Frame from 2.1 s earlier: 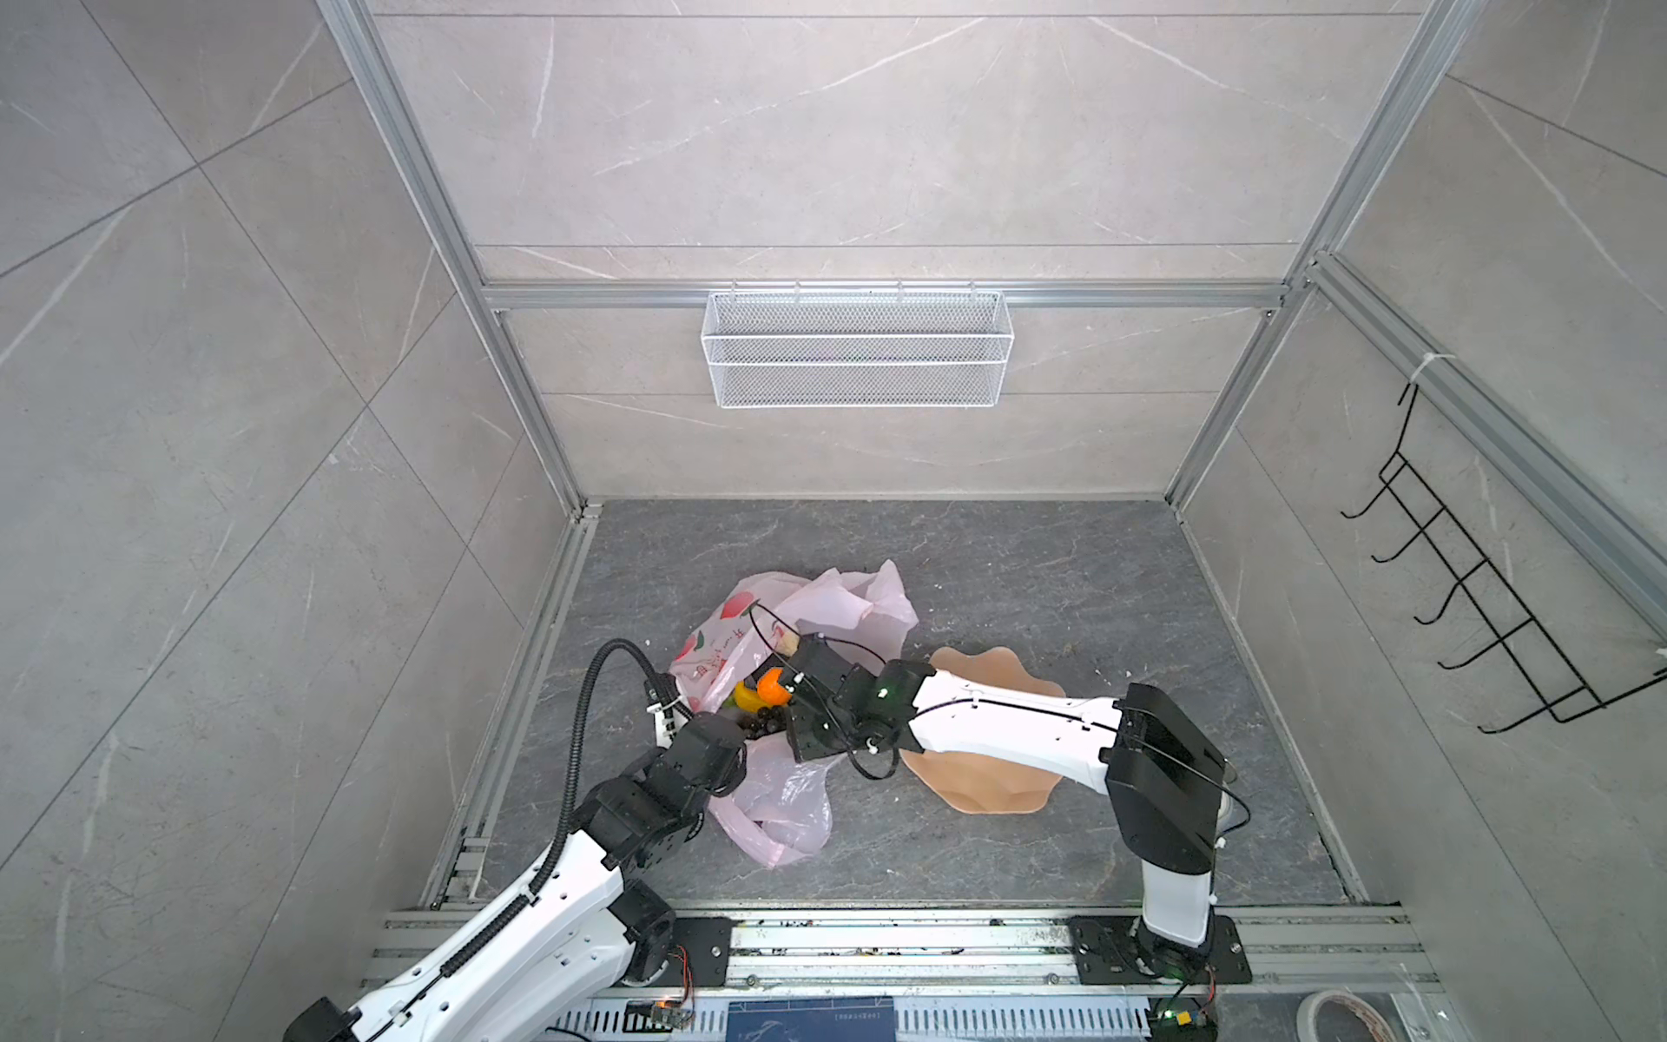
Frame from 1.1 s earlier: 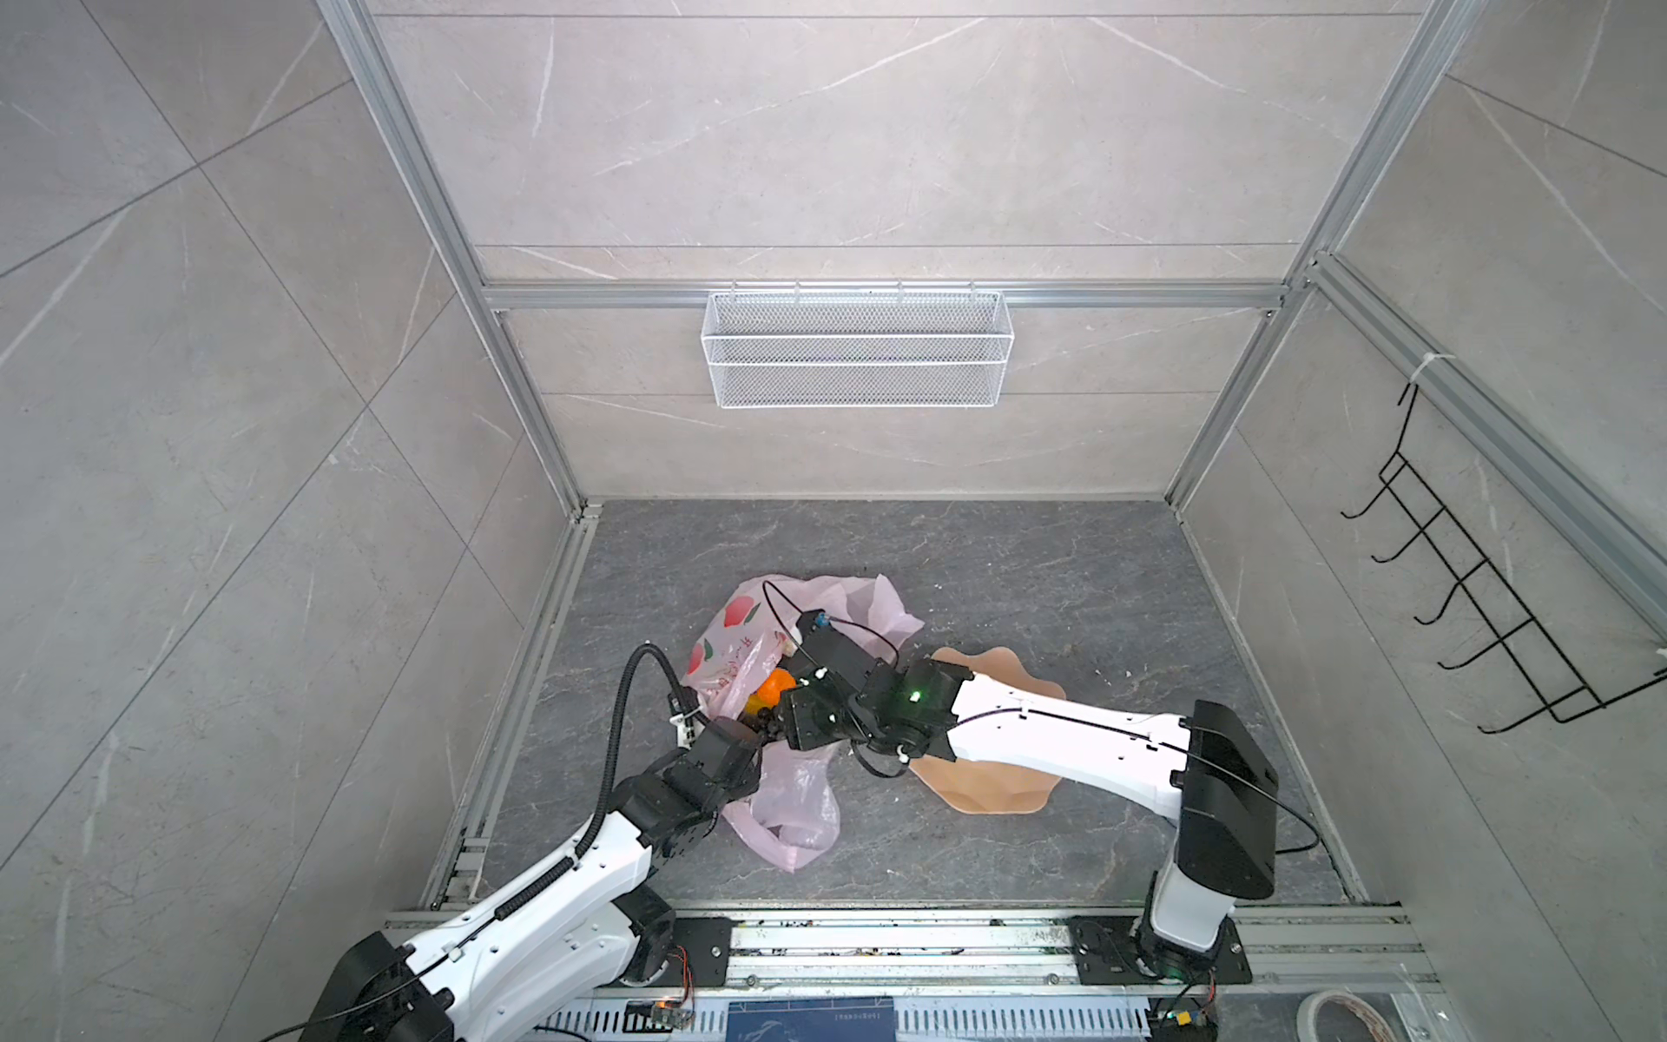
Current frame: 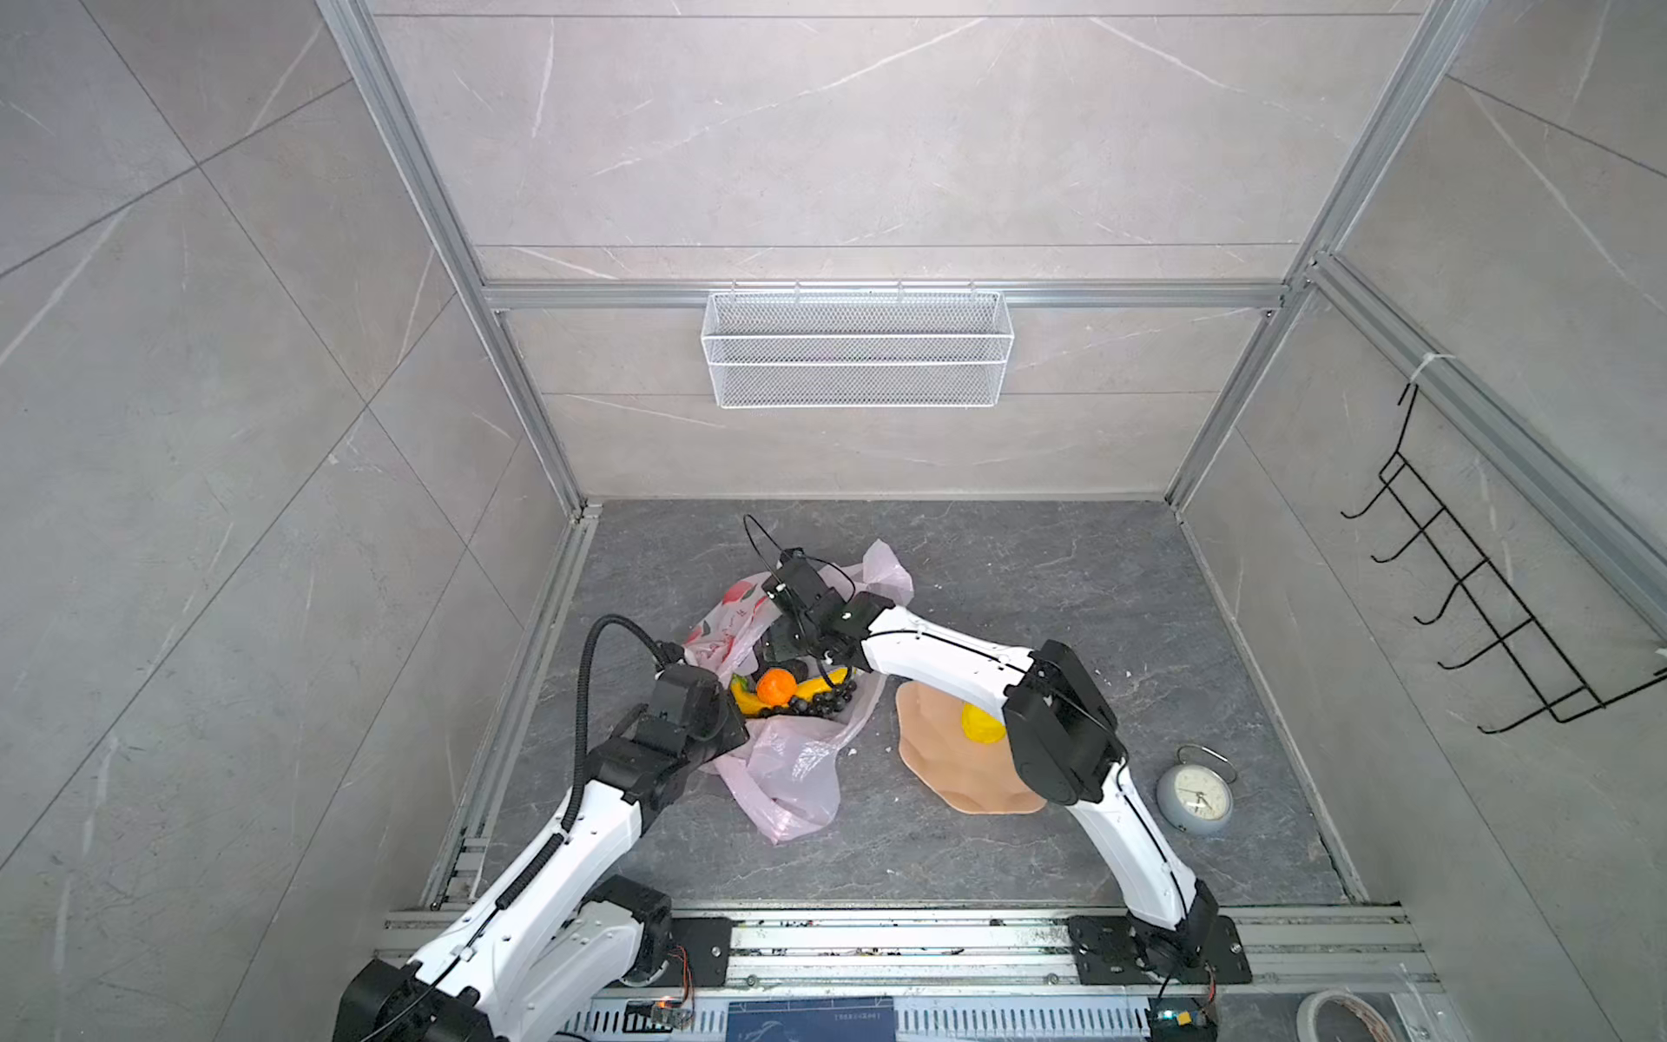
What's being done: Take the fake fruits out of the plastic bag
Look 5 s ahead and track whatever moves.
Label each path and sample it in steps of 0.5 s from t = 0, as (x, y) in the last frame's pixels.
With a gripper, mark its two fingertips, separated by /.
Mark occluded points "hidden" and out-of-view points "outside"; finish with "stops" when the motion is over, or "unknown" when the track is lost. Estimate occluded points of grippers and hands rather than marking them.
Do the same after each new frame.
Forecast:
beige fake fruit: hidden hidden hidden hidden hidden (836, 654) (922, 685) (1024, 766) (1032, 768) (1026, 768) (1023, 758)
right gripper: (771, 662)/(766, 638) (766, 654)/(758, 630) (770, 663)/(760, 641) (777, 660)/(767, 637) (807, 671)/(794, 644) (841, 685)/(826, 654) (933, 724)/(917, 688) (1013, 774)/(1042, 755) (1011, 774)/(1050, 758) (1003, 774)/(1047, 758) (989, 774)/(1054, 749)

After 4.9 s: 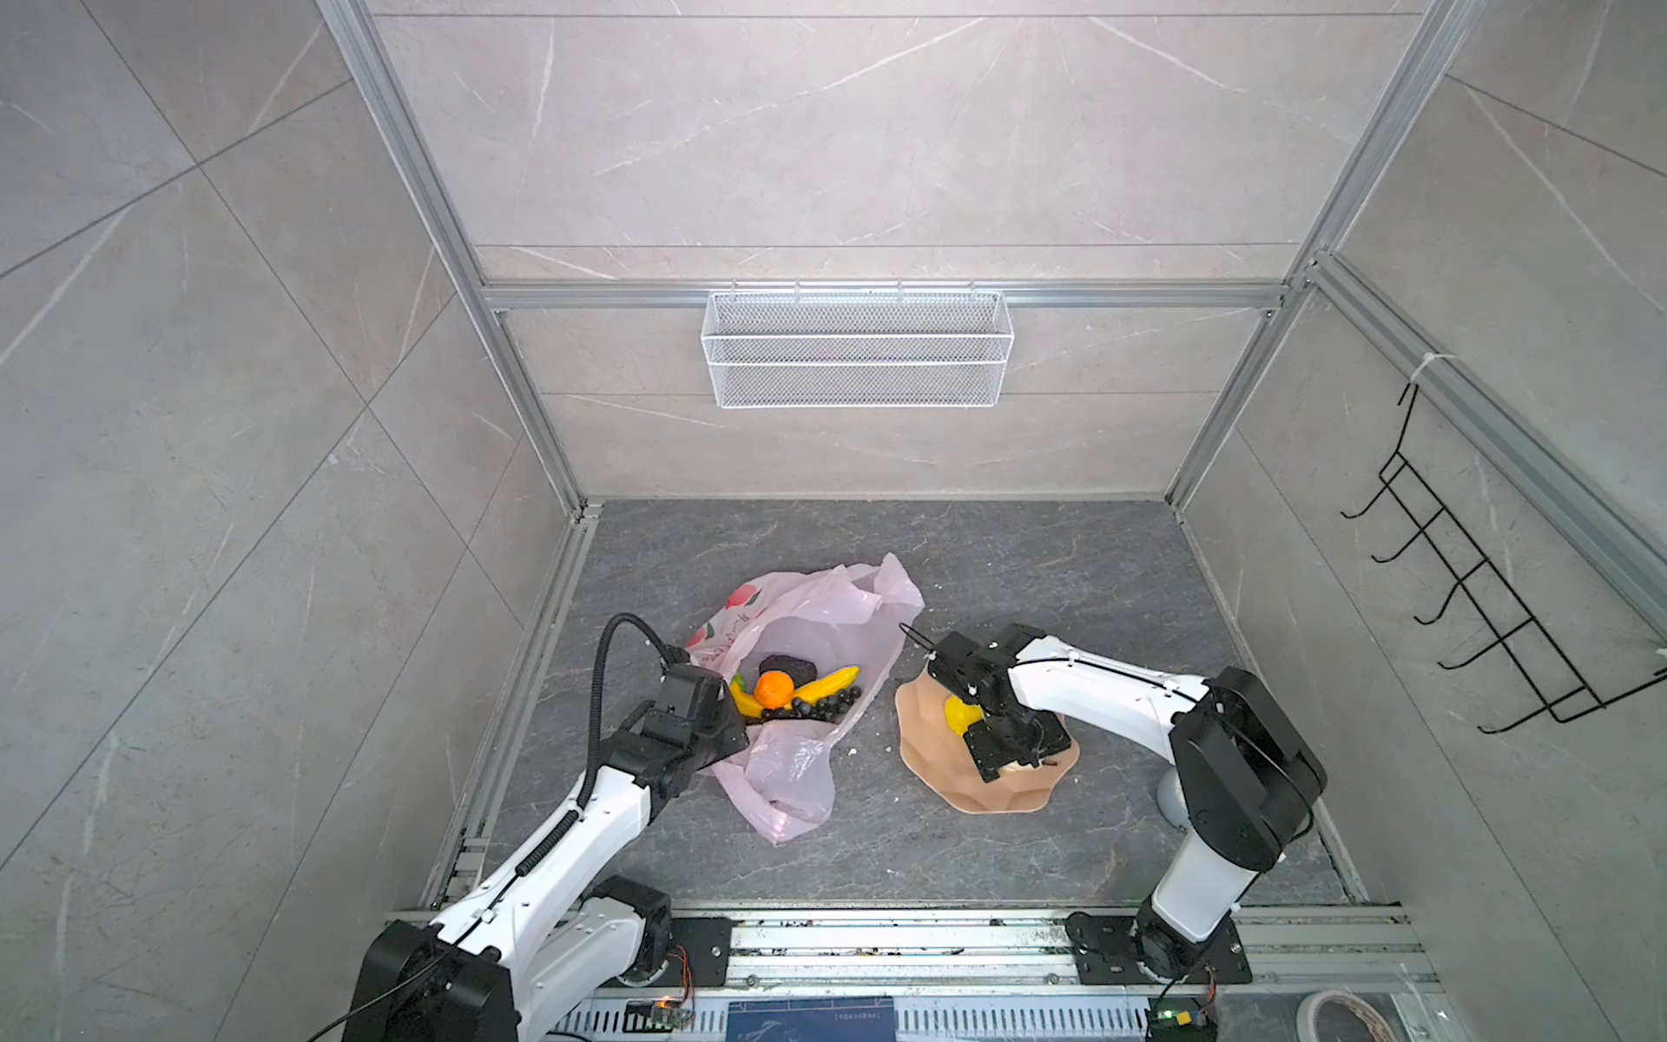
pink plastic bag: (797, 685) (797, 685) (794, 685) (788, 691) (768, 706) (766, 711) (767, 716) (768, 721) (770, 713) stops
dark fake grapes: (810, 706) (810, 706) (810, 706) (805, 711) (805, 714) (802, 716) (785, 729) stops
left gripper: (742, 732)/(747, 740) (742, 732)/(747, 740) (737, 735)/(742, 742) (735, 737)/(740, 745) (742, 740)/(748, 748) (745, 742)/(750, 750) (727, 762)/(732, 770) (722, 768)/(727, 776) (727, 752)/(732, 760) stops
right gripper: (990, 776)/(1055, 750) (987, 763)/(1050, 745) (904, 745)/(886, 709) (796, 739)/(780, 707) (810, 831)/(789, 800) (805, 839)/(784, 808) (789, 792)/(769, 760) (778, 716)/(759, 687) (794, 696)/(774, 671) (783, 699)/(762, 675) (779, 701)/(759, 675)

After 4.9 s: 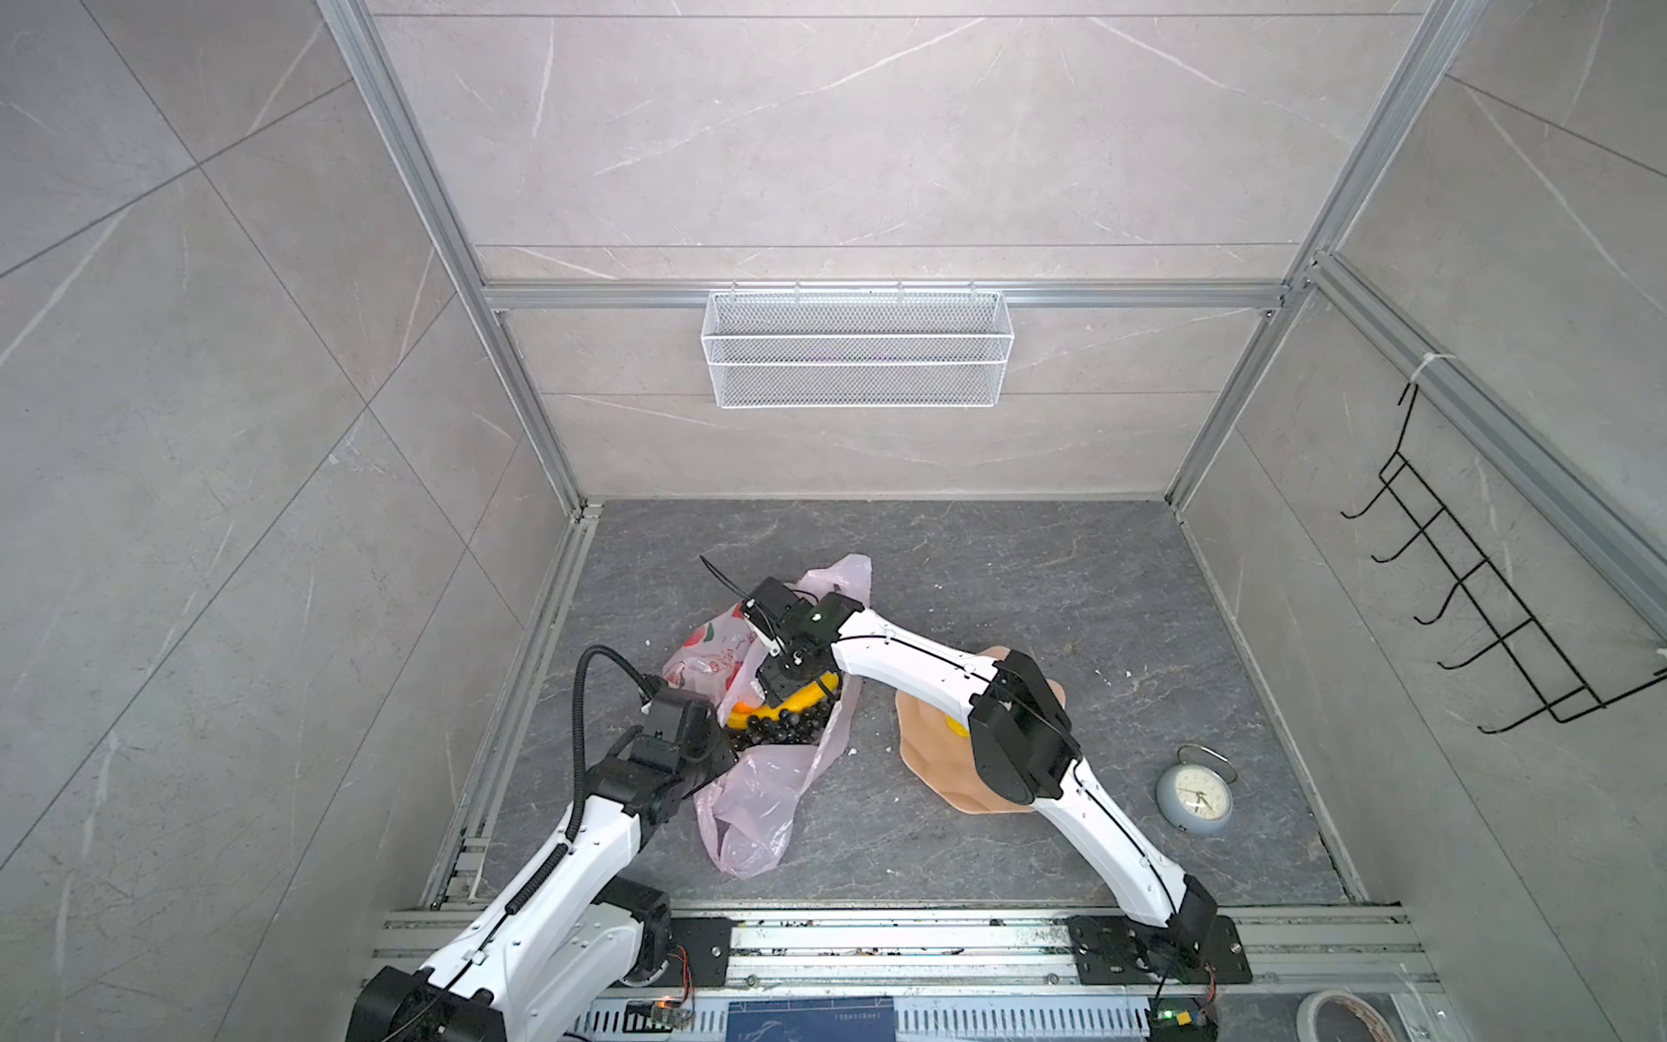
black fake avocado: hidden hidden hidden hidden (789, 672) (788, 669) (782, 669) (835, 701) (931, 738) (960, 751) (965, 755)
fake orange: (747, 709) (758, 698) (762, 692) (758, 688) stops
right gripper: (779, 701)/(758, 675) (782, 701)/(761, 675) (783, 695)/(761, 668) (779, 690)/(755, 662) (792, 688)/(771, 662) (791, 688)/(770, 659) (785, 690)/(759, 659) (840, 729)/(817, 691) (940, 762)/(913, 723) (975, 773)/(940, 737) (986, 776)/(944, 742)

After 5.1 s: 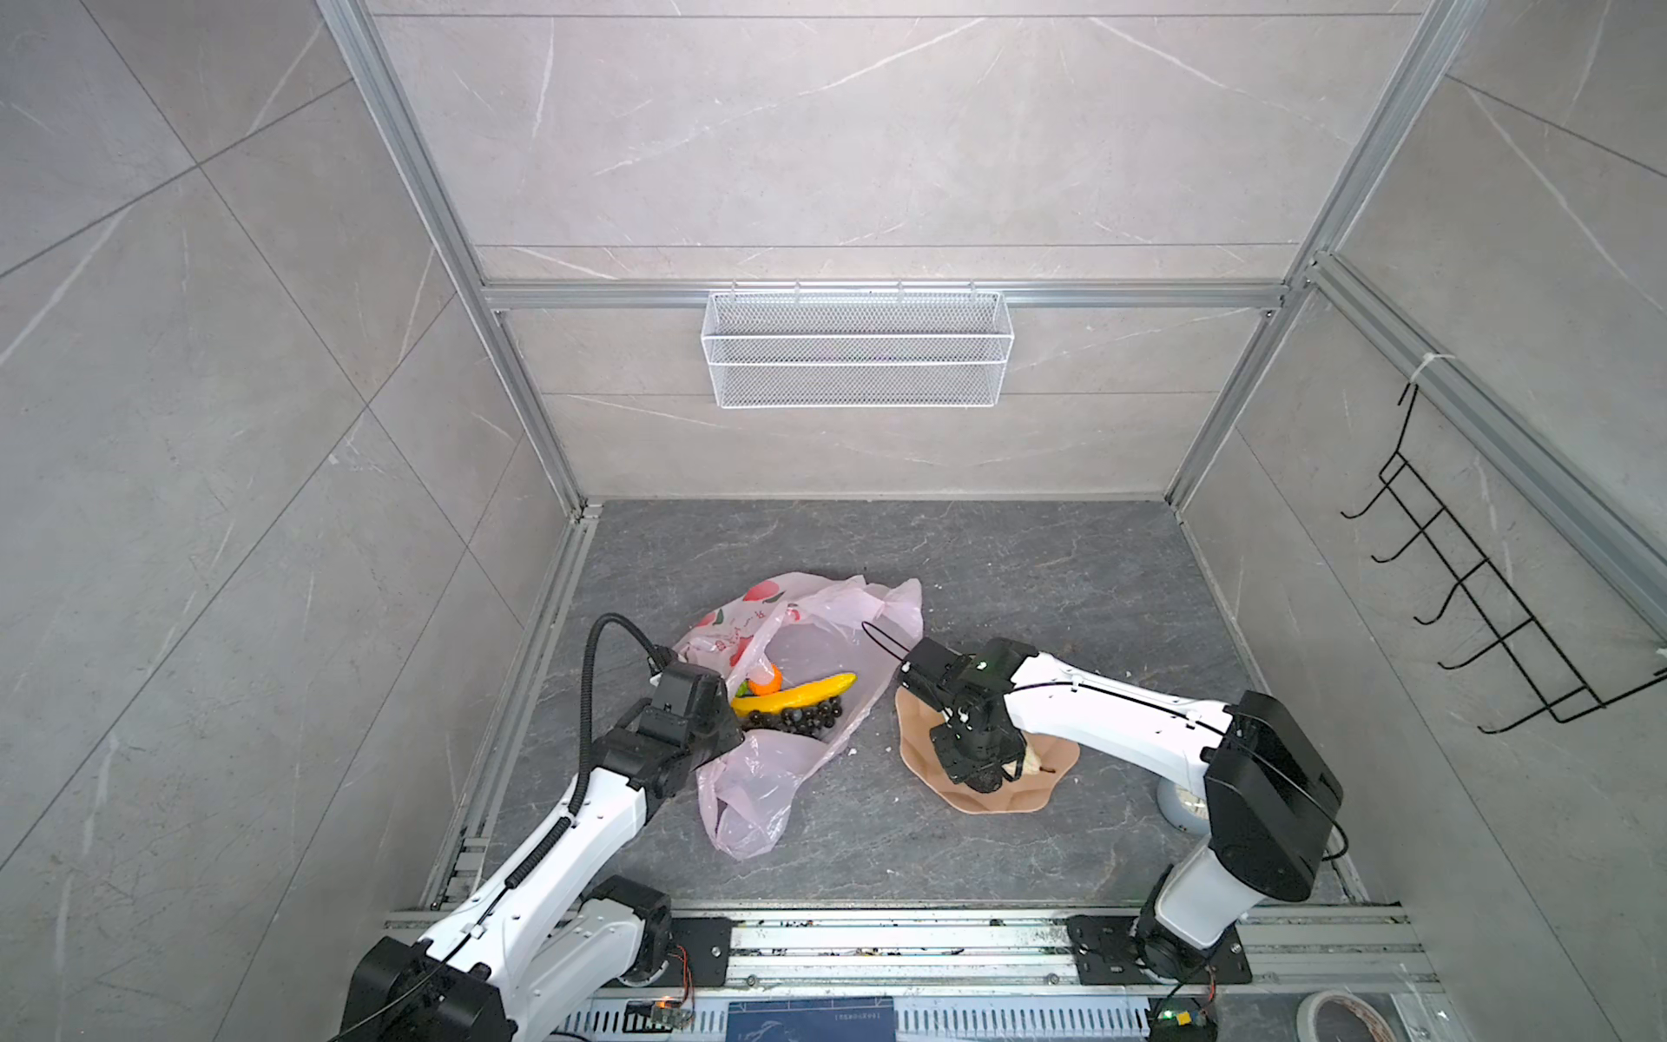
fake orange: (763, 677) (763, 677) (763, 677) (766, 676) (779, 672) hidden hidden (844, 675) stops
left gripper: (737, 729)/(742, 737) (737, 729)/(742, 737) (737, 729)/(742, 737) (738, 723)/(743, 730) (748, 704)/(753, 712) (770, 738)/(775, 745) stops
right gripper: (987, 776)/(943, 742) (992, 776)/(940, 748) (998, 779)/(935, 750) (965, 752)/(916, 720) (848, 723)/(826, 685) (819, 695)/(804, 661) (813, 692)/(798, 660) stops

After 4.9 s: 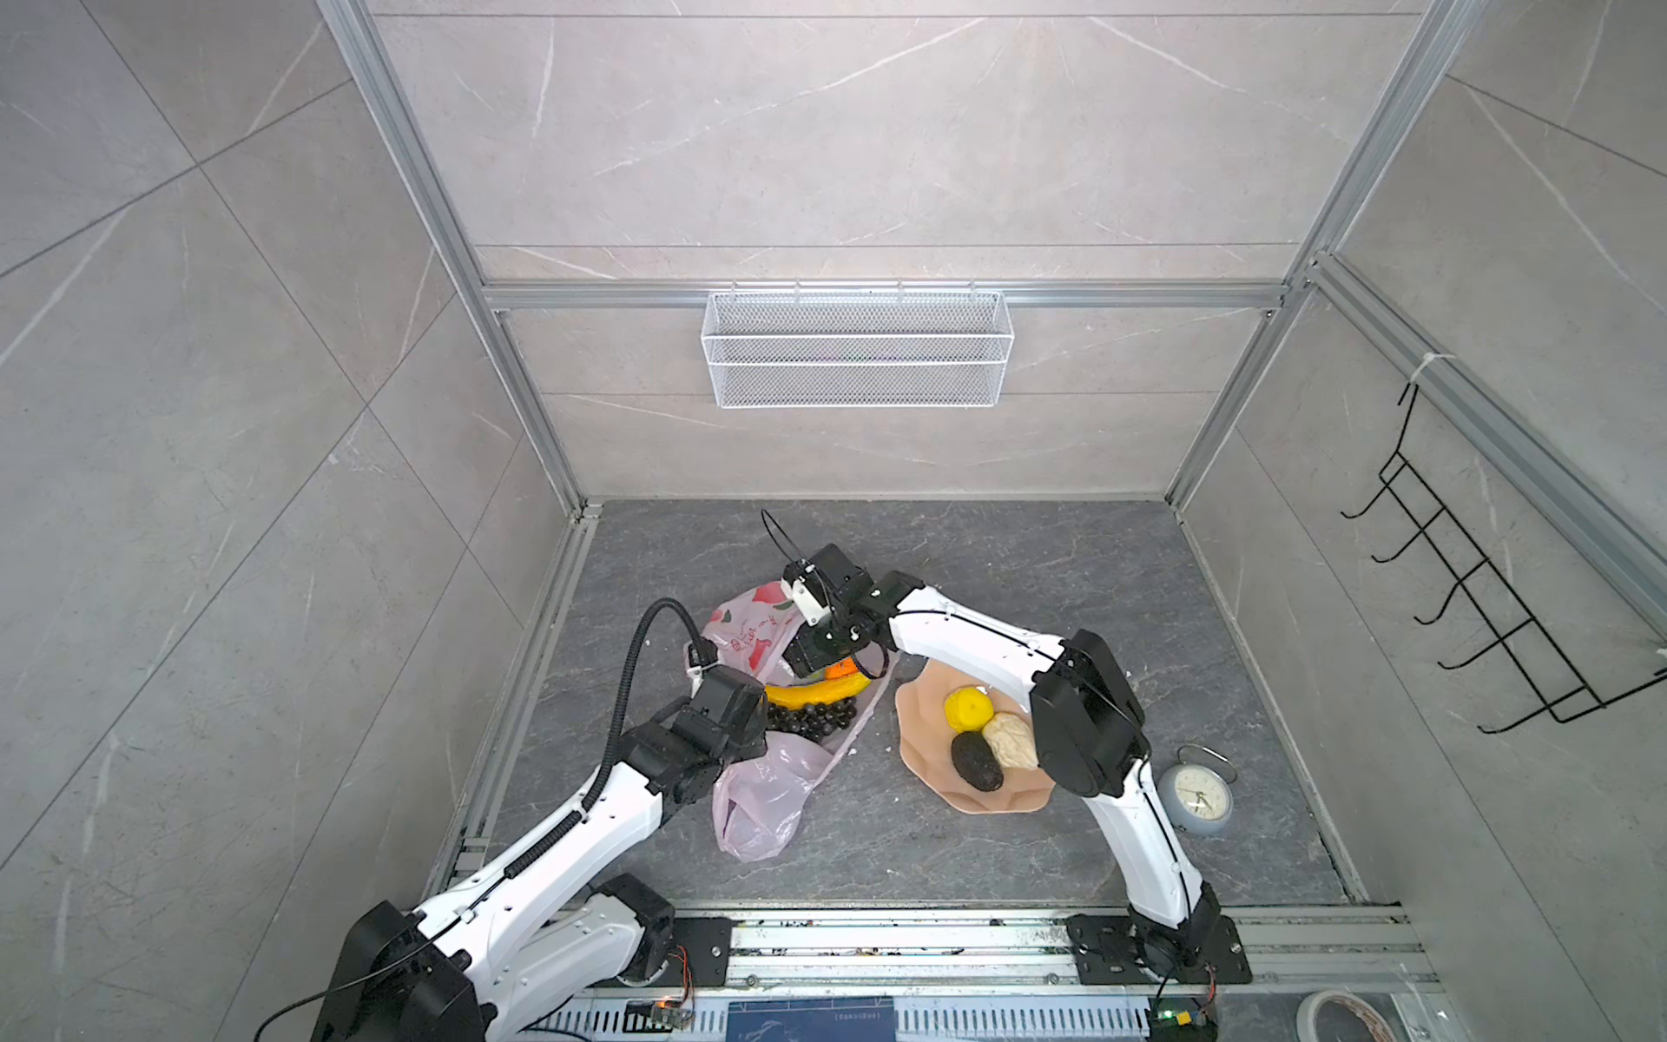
right gripper: (805, 675)/(787, 649) (819, 714)/(801, 680) (859, 727)/(837, 688) (934, 731)/(909, 692) (953, 752)/(930, 712) (947, 761)/(926, 721) (944, 758)/(927, 718) (941, 758)/(927, 713) (945, 761)/(927, 711) (885, 761)/(866, 711) (800, 722)/(782, 682)

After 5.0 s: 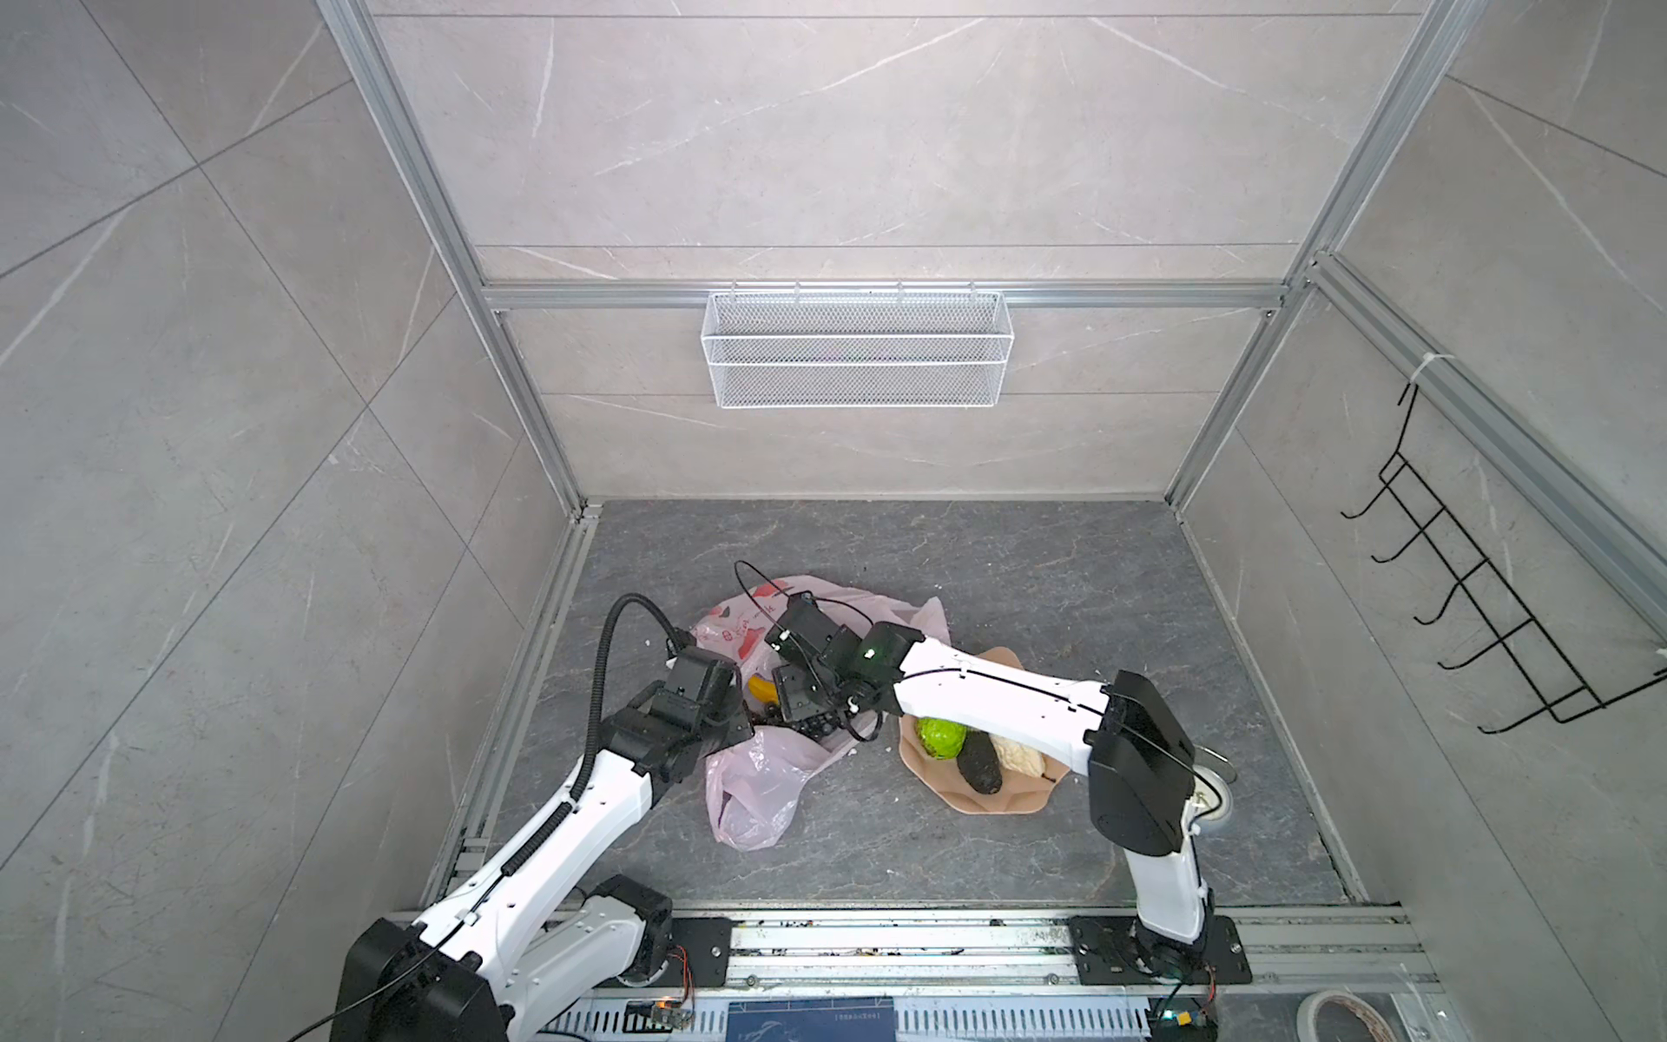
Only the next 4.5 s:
dark green fake lime: hidden hidden hidden hidden hidden hidden (797, 664) (822, 666) (922, 665) (1000, 667)
right gripper: (794, 719)/(776, 680) (776, 671)/(765, 641) (771, 658)/(757, 631) (771, 654)/(755, 630) (770, 655)/(754, 632) (765, 660)/(750, 635) (796, 685)/(782, 653) (834, 694)/(819, 661) (935, 691)/(917, 662) (1011, 696)/(992, 667)

